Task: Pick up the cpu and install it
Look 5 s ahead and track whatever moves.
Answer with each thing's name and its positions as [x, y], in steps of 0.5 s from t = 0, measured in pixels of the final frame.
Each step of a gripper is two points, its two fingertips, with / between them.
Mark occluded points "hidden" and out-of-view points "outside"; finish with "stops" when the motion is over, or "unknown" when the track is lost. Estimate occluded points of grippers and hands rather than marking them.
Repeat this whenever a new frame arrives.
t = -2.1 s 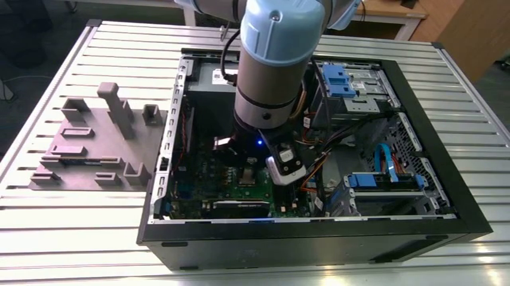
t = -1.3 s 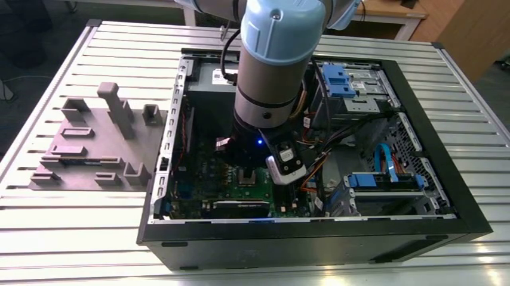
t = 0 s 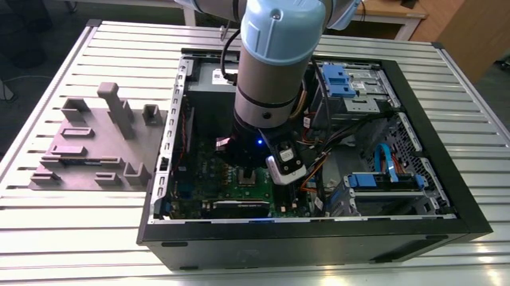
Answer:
gripper: [250, 175]/[249, 175] [250, 174]/[249, 174] [250, 171]/[250, 171] [250, 169]/[250, 169] [250, 166]/[250, 166] stops

